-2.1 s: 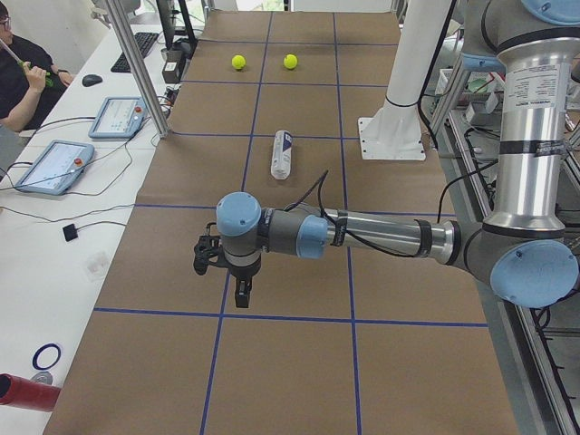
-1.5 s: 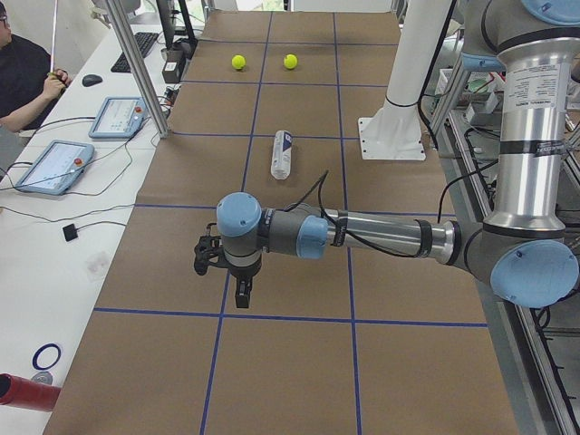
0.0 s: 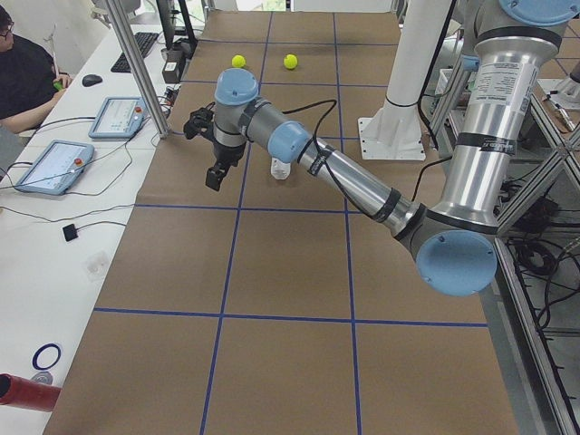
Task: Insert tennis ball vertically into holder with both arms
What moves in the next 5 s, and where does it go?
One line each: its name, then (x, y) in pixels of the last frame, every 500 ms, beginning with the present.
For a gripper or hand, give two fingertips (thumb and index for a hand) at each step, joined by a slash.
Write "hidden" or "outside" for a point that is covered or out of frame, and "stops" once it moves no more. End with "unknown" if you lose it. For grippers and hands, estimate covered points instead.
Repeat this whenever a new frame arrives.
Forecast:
green-handled reacher stick: (54, 58) (53, 60) (52, 62) (48, 63) (42, 62) (35, 61) (37, 58) (44, 55) (41, 52) (38, 50) (34, 46)
human hand on the right: (58, 79)/(65, 85) (57, 79)/(65, 85) (57, 79)/(65, 85) (56, 78)/(64, 85) (55, 76)/(64, 83) (55, 74)/(64, 82) (55, 71)/(64, 79) (57, 67)/(65, 74) (58, 65)/(66, 71) (59, 62)/(68, 69) (58, 58)/(67, 62)
robot's left gripper: (217, 175)/(236, 156) (230, 122)/(253, 113) (263, 120)/(286, 115) (268, 112)/(290, 112) (267, 116)/(287, 118) (268, 124)/(288, 125) (270, 128)/(290, 130) (274, 132)/(294, 133) (275, 133)/(295, 134) (274, 135)/(294, 137) (272, 136)/(292, 138)

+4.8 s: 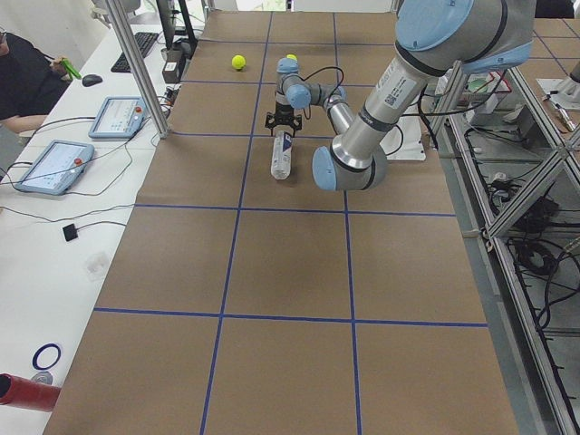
clear tennis ball can: (282, 155) (282, 155) (279, 149) (275, 143) (271, 134) (266, 121) (261, 109) (259, 108) (261, 115) (262, 118) (263, 120)
green-handled reacher stick: (36, 49) (32, 43) (33, 43) (35, 43) (40, 41) (49, 35) (58, 28) (63, 25) stops
human hand on the right: (60, 61)/(69, 67) (57, 54)/(65, 57) (57, 53)/(66, 55) (59, 52)/(68, 55) (61, 51)/(70, 54) (66, 50)/(74, 53) (70, 49)/(77, 51) (73, 48)/(81, 50) stops
robot's left gripper: (273, 136)/(293, 137) (272, 137)/(292, 139) (273, 138)/(292, 140) (272, 137)/(289, 139) (262, 109)/(279, 111) (254, 77)/(271, 75) (248, 75)/(264, 69) (247, 94)/(263, 87) (249, 99)/(265, 92) (251, 102)/(267, 95) (253, 106)/(269, 99)

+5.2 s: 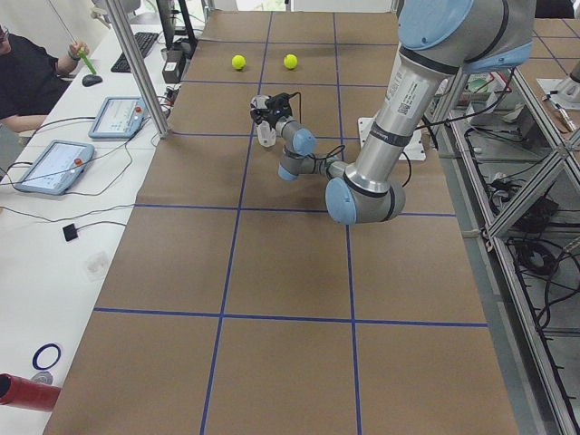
green-handled reacher stick: (63, 25) (64, 26) (64, 26) (64, 26) (61, 25) (50, 25) (65, 19) (81, 13) (93, 7) (87, 9) (86, 9)
human hand on the left: outside outside outside outside outside (62, 63)/(70, 66) (68, 59)/(76, 63) (74, 56)/(83, 60) (80, 53)/(89, 58) (82, 54)/(91, 61) (84, 55)/(93, 63)
human hand on the right: (76, 48)/(83, 50) (77, 48)/(84, 50) (77, 49)/(85, 51) (77, 49)/(85, 50) (73, 48)/(81, 47) (60, 46)/(69, 45) (68, 41)/(77, 40) (76, 35)/(85, 34) (82, 30)/(92, 29) stops
robot's left gripper: (254, 107)/(270, 100) (254, 107)/(272, 99) (254, 106)/(273, 97) (254, 92)/(274, 84) (244, 86)/(265, 77) (244, 124)/(264, 113) (251, 153)/(269, 138) (251, 160)/(268, 145) stops
robot's right gripper: (287, 6)/(286, 1) (288, 6)/(286, 1) (288, 6)/(286, 1) (288, 6)/(286, 1) (287, 6)/(285, 0) (285, 6)/(285, 1) (286, 13)/(288, 8) (288, 30)/(289, 25) (286, 48)/(287, 41) (286, 59)/(286, 52) (288, 64)/(287, 56)

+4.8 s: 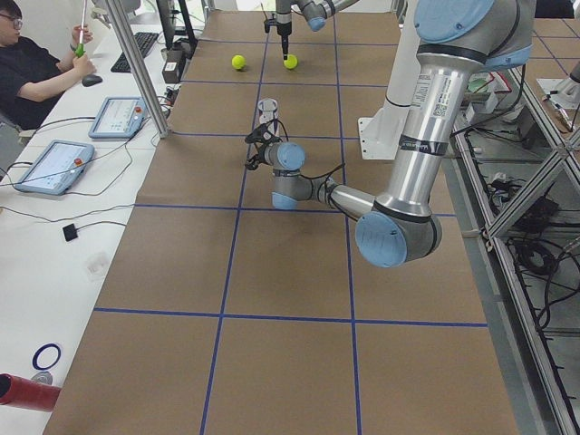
yellow tennis ball: (290, 62) (290, 62) (290, 62) (288, 61) (277, 52) (266, 43) stops
robot's left gripper: (249, 160)/(266, 145) (249, 160)/(266, 145) (248, 160)/(265, 145) (248, 159)/(265, 144) (246, 156)/(263, 142) (263, 151)/(279, 138) (275, 148)/(292, 138) (274, 140)/(291, 131) (271, 140)/(288, 130) (267, 139)/(283, 129) (265, 137)/(282, 127)
robot's right gripper: (286, 62)/(286, 54) (289, 66)/(289, 58) (290, 68)/(290, 60) (288, 68)/(288, 62) (276, 56)/(276, 52) (264, 45)/(264, 43) (258, 39)/(259, 37) stops

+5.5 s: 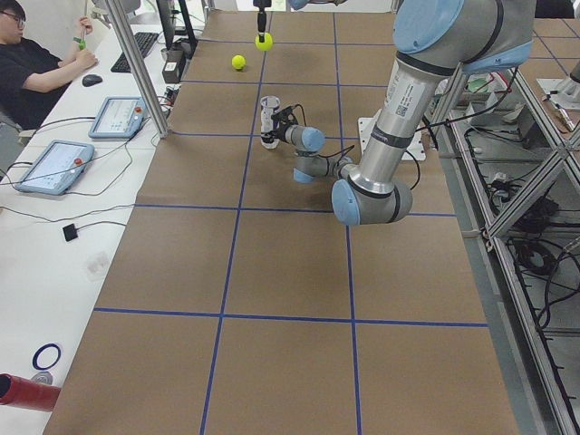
yellow tennis ball: (264, 42) (265, 45) (266, 50) (269, 54) (272, 60) (273, 66) (268, 75) (260, 82) (259, 87) (260, 91) (261, 97)
green-handled reacher stick: (86, 4) (85, 4) (77, 6) (56, 14) (48, 16) stops
human hand on the right: (81, 23)/(89, 21) (80, 21)/(88, 19) (73, 21)/(83, 20) (57, 24)/(67, 27) (51, 24)/(62, 29) stops
robot's right gripper: (261, 43)/(262, 42) (263, 48)/(264, 47) (266, 54)/(267, 53) (267, 56)/(268, 55) (268, 59)/(269, 58) (271, 67)/(272, 65) (266, 76)/(267, 73) (255, 84)/(257, 81) (253, 92)/(256, 88) stops

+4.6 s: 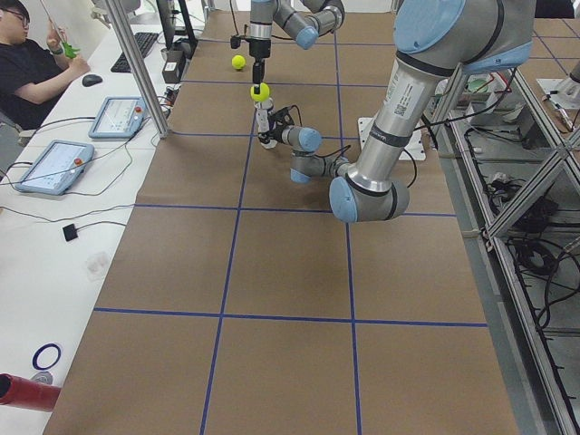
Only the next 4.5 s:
yellow tennis ball: (260, 92) (262, 99) (263, 103) (263, 103) (264, 109) (266, 123) (268, 137) stops
green-handled reacher stick: (48, 16) (48, 16) (48, 16) (48, 16) (48, 16) (48, 15) (48, 15) (43, 4) (40, 1) (38, 1)
human hand on the right: (51, 24)/(62, 29) (51, 24)/(62, 29) (51, 24)/(62, 29) (51, 24)/(62, 29) (50, 24)/(61, 28) (49, 22)/(59, 25) (48, 19)/(57, 22) (46, 13)/(53, 14) (43, 11)/(49, 10) (41, 10)/(46, 9)
robot's right gripper: (255, 94)/(258, 91) (255, 93)/(258, 88) (255, 92)/(259, 87) (255, 91)/(258, 87) (257, 95)/(257, 95) (260, 100)/(260, 100) (262, 101)/(262, 101) (260, 101)/(261, 98) (257, 95)/(260, 90) (244, 75)/(247, 69)

